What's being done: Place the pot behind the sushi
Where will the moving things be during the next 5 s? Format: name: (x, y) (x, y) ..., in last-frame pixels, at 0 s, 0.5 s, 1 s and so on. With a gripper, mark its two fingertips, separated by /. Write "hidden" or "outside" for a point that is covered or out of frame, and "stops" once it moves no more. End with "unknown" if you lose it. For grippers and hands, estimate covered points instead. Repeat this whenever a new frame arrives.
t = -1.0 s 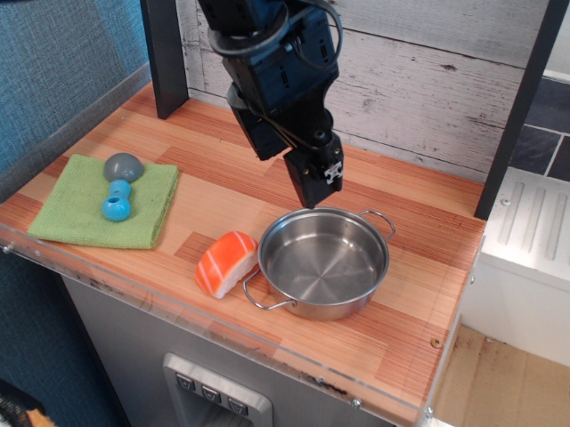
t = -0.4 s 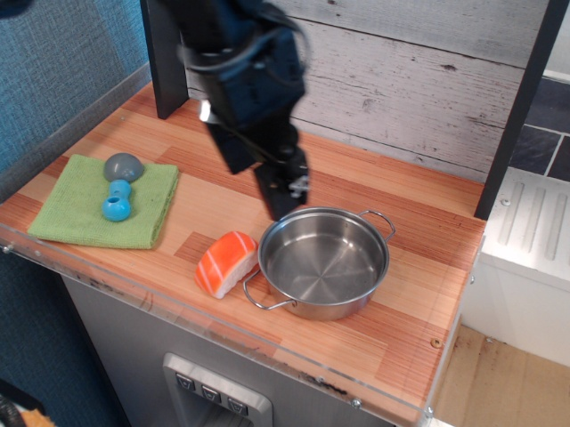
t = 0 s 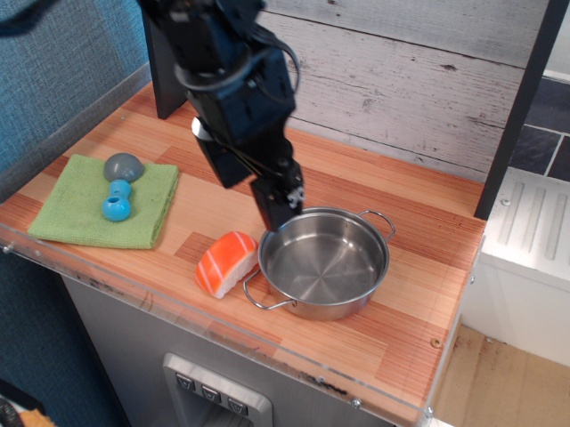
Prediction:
steel pot: (322, 263) (322, 263) (322, 263) (323, 265) (324, 274) (334, 216) (344, 157) (301, 138) (258, 118) (262, 140) (272, 158)
black robot gripper: (233, 183)/(277, 227) (253, 203)/(298, 243) (252, 227)/(295, 262) (267, 252)/(278, 260) (273, 252)/(282, 258) (280, 198)/(290, 203) (287, 145)/(297, 149) (250, 127)/(260, 130) (214, 109)/(223, 112) (217, 133)/(227, 136) (226, 151)/(236, 155)

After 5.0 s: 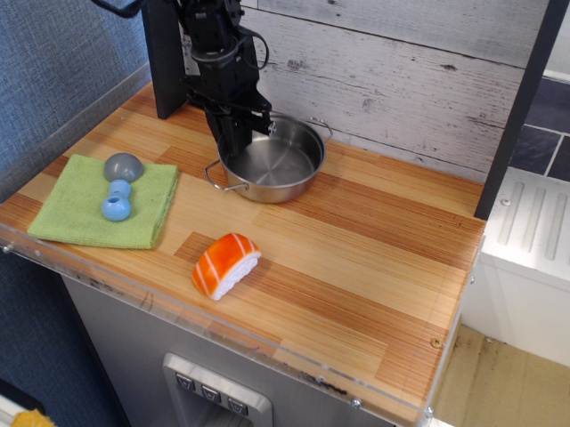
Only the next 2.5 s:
black robot gripper: (226, 151)/(236, 155) (222, 148)/(242, 153) (208, 151)/(251, 164) (207, 130)/(252, 144) (207, 96)/(254, 110) (207, 82)/(255, 96)

